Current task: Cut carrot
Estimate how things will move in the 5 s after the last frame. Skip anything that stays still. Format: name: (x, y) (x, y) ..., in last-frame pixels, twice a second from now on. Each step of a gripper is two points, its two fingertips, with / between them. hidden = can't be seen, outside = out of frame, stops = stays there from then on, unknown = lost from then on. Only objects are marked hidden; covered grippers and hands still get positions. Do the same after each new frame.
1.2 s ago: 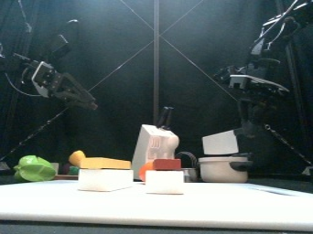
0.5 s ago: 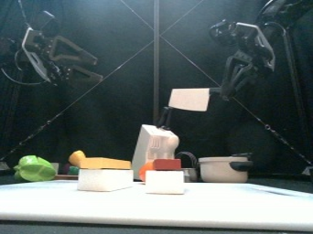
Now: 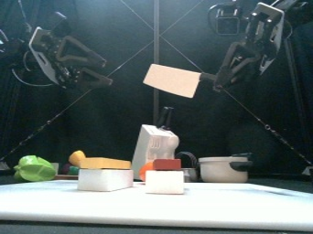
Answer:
toy cleaver: (176, 81) (166, 88) (157, 96) (151, 101) (147, 103) (143, 107) (144, 111) (144, 112) (145, 111) stops
left gripper: (106, 63)/(112, 82) (112, 70)/(119, 87) (119, 77)/(126, 91) (118, 80)/(125, 94) (119, 86)/(123, 95) (124, 99)/(123, 100) (125, 104)/(123, 105) stops
right gripper: (218, 91)/(216, 87) (206, 100)/(204, 96) (194, 109)/(193, 105) (189, 114)/(187, 110) (185, 116)/(184, 112) (181, 119)/(180, 115) (182, 121)/(181, 117) (184, 122)/(182, 118) (185, 122)/(184, 117) (187, 121)/(185, 117) (189, 119)/(187, 115)

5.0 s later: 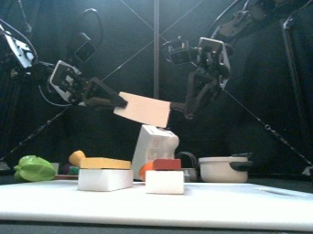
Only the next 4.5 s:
toy cleaver: (146, 109) (147, 119) (148, 128) (148, 135) (148, 137) (148, 140) (149, 143) (149, 148) (150, 155) (149, 163)
left gripper: (127, 104)/(125, 105) (126, 114)/(124, 114) (124, 123)/(123, 124) (123, 129)/(121, 130) (123, 131)/(121, 133) (122, 134)/(120, 136) (121, 138)/(119, 140) (121, 145)/(119, 146) (121, 155)/(119, 156) (116, 164)/(114, 165)
right gripper: (189, 119)/(187, 115) (191, 128)/(189, 124) (193, 138)/(191, 133) (194, 145)/(193, 140) (195, 148)/(193, 143) (196, 151)/(194, 147) (197, 154)/(195, 150) (199, 157)/(196, 153) (198, 162)/(196, 158) (197, 166)/(194, 162)

